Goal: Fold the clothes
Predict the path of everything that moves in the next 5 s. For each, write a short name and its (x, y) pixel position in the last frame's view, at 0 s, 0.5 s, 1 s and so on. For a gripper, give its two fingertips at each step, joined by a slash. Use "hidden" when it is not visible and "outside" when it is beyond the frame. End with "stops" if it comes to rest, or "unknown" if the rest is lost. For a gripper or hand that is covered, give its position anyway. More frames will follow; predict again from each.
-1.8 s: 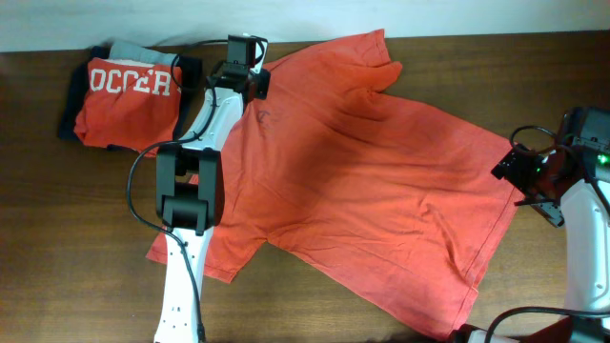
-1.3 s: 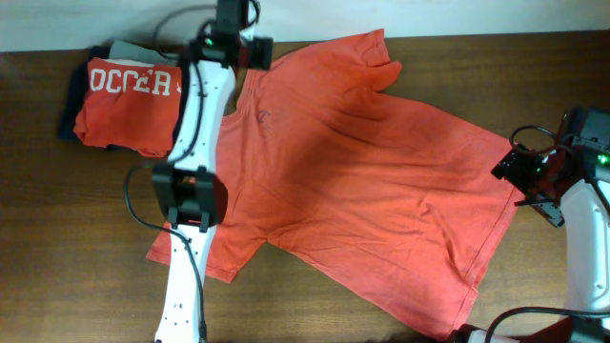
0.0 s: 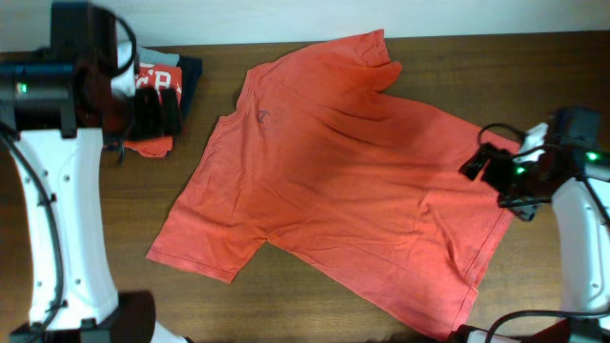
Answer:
robot's left gripper: (120, 140)/(179, 127) (143, 171)/(191, 154) (140, 132)/(185, 114) (150, 144)/(193, 128) (150, 143)/(193, 127) (150, 143)/(193, 127) (143, 147)/(185, 128) (141, 147)/(182, 128) (142, 147)/(183, 128) (143, 147)/(183, 128) (151, 185)/(189, 162)
robot's right gripper: (457, 171)/(495, 199) (407, 244)/(454, 259) (407, 297)/(447, 320) (409, 301)/(437, 324) (406, 307)/(432, 330) (405, 316)/(422, 332) (413, 324)/(414, 326) (404, 319)/(425, 337) (403, 314)/(421, 331) (402, 316)/(402, 316) (411, 301)/(411, 301)

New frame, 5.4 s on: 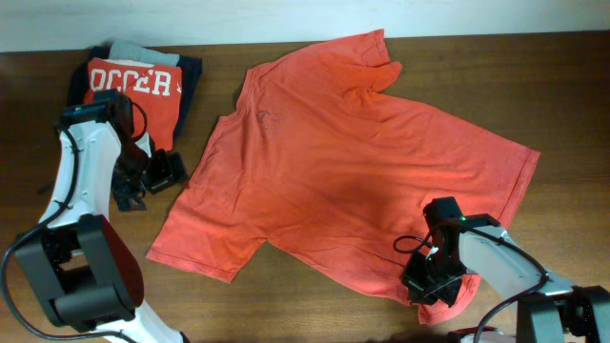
orange-red T-shirt: (347, 179) (347, 179) (347, 177) (346, 175) (349, 171) (355, 162) (361, 152) (369, 146) (372, 144) stops
robot's left gripper: (148, 207)/(187, 187) (149, 227)/(183, 213) (171, 242)/(180, 238) (174, 240)/(174, 240) (175, 208)/(175, 208) (188, 162)/(188, 162) (192, 142)/(192, 142) (194, 125)/(194, 125) (222, 115)/(222, 115) (228, 115)/(228, 115) (237, 104)/(237, 104)
robot's right gripper: (410, 298)/(411, 299) (407, 294)/(410, 295) (407, 293)/(410, 295) (411, 291)/(411, 291) (418, 281)/(418, 281) (420, 280)/(420, 280) (425, 256)/(425, 256) (437, 243)/(437, 243) (441, 229)/(441, 230) (450, 222)/(451, 222) (453, 215)/(454, 215)

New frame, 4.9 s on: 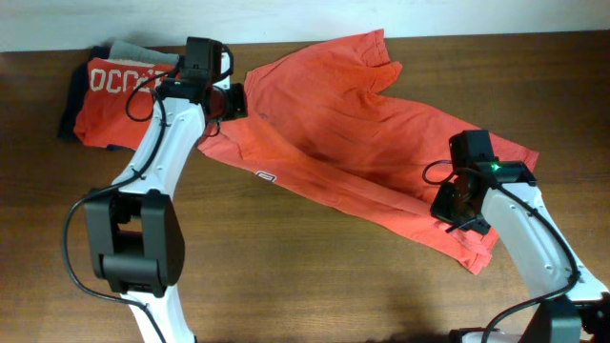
robot's left gripper: (235, 104)/(235, 104) (239, 102)/(239, 102) (256, 95)/(256, 95) (247, 91)/(272, 91) (212, 84)/(241, 80) (213, 106)/(213, 106) (218, 121)/(218, 121) (218, 121)/(218, 121) (218, 121)/(218, 121) (206, 121)/(229, 116) (198, 122)/(238, 115)
robot's right gripper: (453, 217)/(454, 217) (450, 220)/(451, 220) (453, 218)/(454, 218) (444, 203)/(473, 214) (460, 190)/(472, 192) (442, 217)/(442, 217) (433, 219)/(433, 219) (452, 229)/(452, 229) (507, 241)/(509, 242) (452, 149)/(452, 149) (348, 150)/(348, 150)

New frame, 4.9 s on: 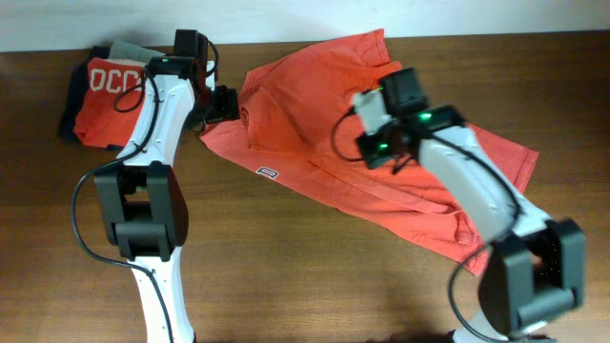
robot's right gripper: (360, 147)/(360, 147) (336, 170)/(337, 170) (330, 181)/(331, 181) (329, 183)/(329, 182) (329, 182)/(329, 182) (330, 184)/(330, 184) (357, 147)/(358, 147) (361, 127)/(361, 127) (279, 138)/(286, 133) (263, 146)/(278, 138) (253, 155)/(272, 144)

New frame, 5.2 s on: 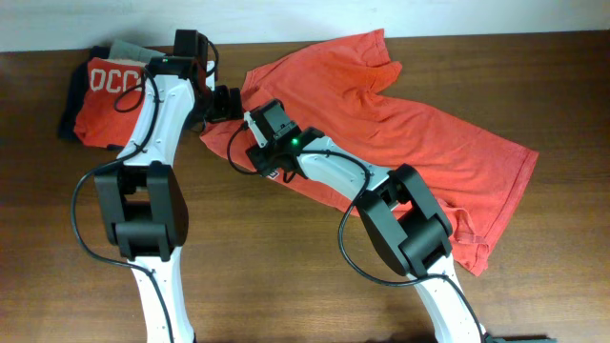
robot's right gripper: (252, 158)/(270, 147) (260, 150)/(264, 148) (270, 132)/(270, 132) (305, 104)/(305, 104) (311, 94)/(315, 92) (313, 95)/(329, 89) (294, 112)/(294, 112) (286, 127)/(286, 127) (278, 124)/(278, 124) (296, 76)/(296, 76) (328, 67)/(332, 66)

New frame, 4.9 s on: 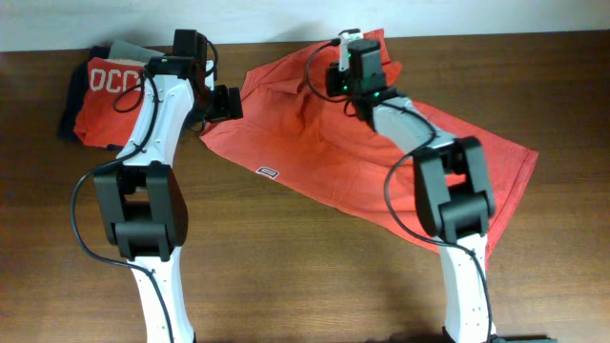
robot's right gripper: (330, 67)/(333, 66) (319, 104)/(319, 104) (312, 97)/(320, 95) (313, 102)/(321, 101) (310, 97)/(318, 96) (310, 100)/(319, 100) (314, 102)/(316, 102) (316, 102)/(316, 102) (328, 106)/(328, 106) (324, 106)/(342, 104) (310, 89)/(310, 89)

